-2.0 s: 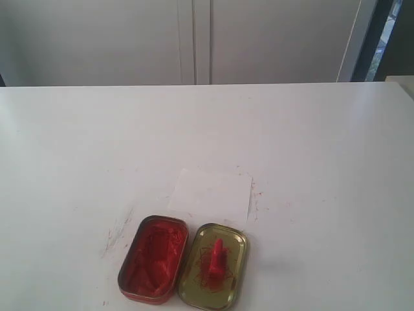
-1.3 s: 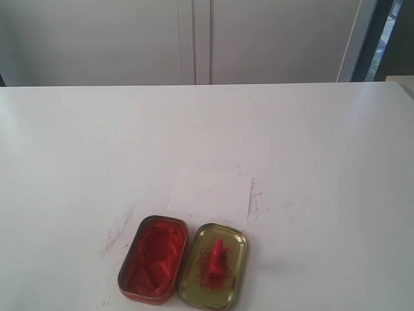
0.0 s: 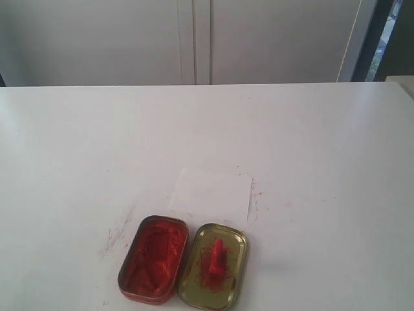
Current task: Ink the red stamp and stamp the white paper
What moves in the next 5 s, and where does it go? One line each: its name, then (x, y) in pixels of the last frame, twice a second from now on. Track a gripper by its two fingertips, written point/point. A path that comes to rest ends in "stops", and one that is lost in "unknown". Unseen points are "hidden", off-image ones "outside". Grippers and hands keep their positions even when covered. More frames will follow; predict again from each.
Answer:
robot's right gripper: outside outside outside outside outside (407, 168)/(407, 168) (334, 196)/(334, 196) (323, 185)/(323, 185) (320, 180)/(320, 180) (274, 203)/(274, 203) (236, 230)/(236, 230)

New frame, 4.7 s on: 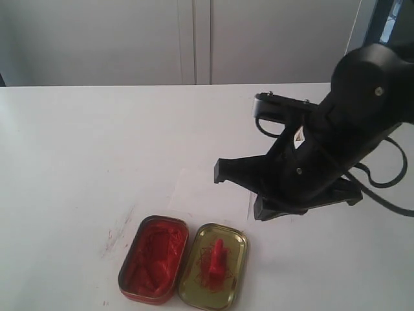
red stamp: (217, 261) (217, 261) (217, 261) (217, 261) (217, 261) (217, 261) (217, 261) (217, 261) (217, 261) (218, 262) (220, 251)
robot's right gripper: (258, 218)/(258, 218) (224, 243)/(224, 243) (210, 241)/(226, 244) (203, 247)/(221, 251) (207, 249)/(225, 253) (208, 246)/(226, 251) (210, 239)/(228, 244) (210, 250)/(227, 254) (210, 255)/(227, 258) (215, 259)/(225, 261) (215, 245)/(225, 247)

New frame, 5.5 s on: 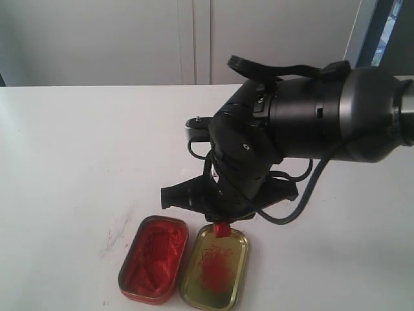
red stamp: (223, 220) (227, 211) (219, 193) (210, 174) (199, 164) (173, 188) (162, 218) (160, 229) (160, 233) (160, 236) (160, 236)
robot's right gripper: (217, 221)/(227, 220) (221, 212)/(231, 208) (223, 185)/(231, 182) (223, 166)/(231, 162) (194, 168)/(202, 164) (167, 196)/(175, 190) (159, 232)/(167, 225) (156, 232)/(164, 226) (154, 238)/(162, 233) (155, 245)/(163, 240) (157, 251)/(165, 246)

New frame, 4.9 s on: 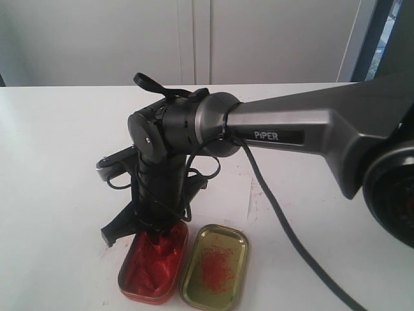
red stamp: (160, 236) (160, 236) (160, 236) (160, 236) (160, 236) (160, 233) (160, 226) (162, 223) stops
red ink tin: (153, 260) (153, 260) (153, 260) (153, 260) (153, 260) (153, 257) (153, 251) stops
robot's right gripper: (157, 250)/(165, 245) (157, 252)/(165, 246) (157, 252)/(165, 246) (156, 251)/(164, 246) (153, 245)/(161, 239) (153, 239)/(161, 234) (153, 227)/(160, 222) (158, 232)/(165, 227) (158, 226)/(165, 221) stops

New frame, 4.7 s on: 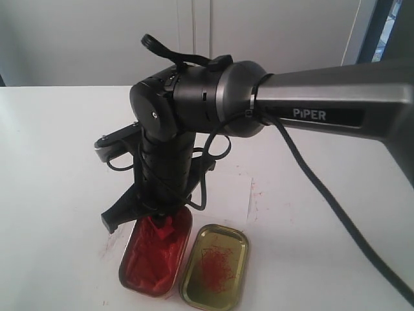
red stamp: (162, 222) (162, 222) (163, 222) (164, 222) (164, 220) (172, 212) (208, 182) (223, 167) (223, 172) (214, 183) (213, 188)
robot's right gripper: (158, 226)/(165, 221) (158, 226)/(165, 221) (158, 224)/(165, 219) (160, 227)/(167, 222) (160, 226)/(167, 222) (167, 217)/(174, 212) (208, 185)/(215, 182) (229, 178)/(236, 175) (219, 183)/(225, 180) (208, 189)/(215, 187) (208, 191)/(214, 189)

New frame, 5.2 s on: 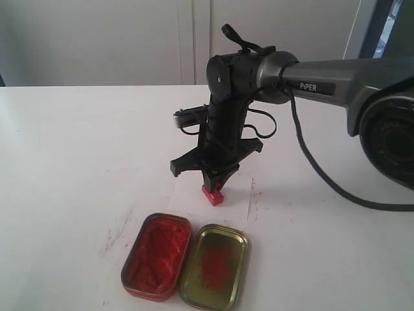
red stamp: (213, 190) (212, 190) (212, 190) (212, 190) (212, 190) (212, 190) (212, 190) (210, 188) (208, 187) (210, 190) (214, 168)
robot's right gripper: (207, 194)/(213, 192) (205, 200)/(211, 198) (206, 202)/(212, 200) (205, 204)/(211, 203) (205, 204)/(211, 203) (205, 205)/(211, 203) (205, 202)/(211, 201) (201, 193)/(207, 191) (201, 190)/(207, 188) (203, 194)/(209, 192) (207, 170)/(214, 168)

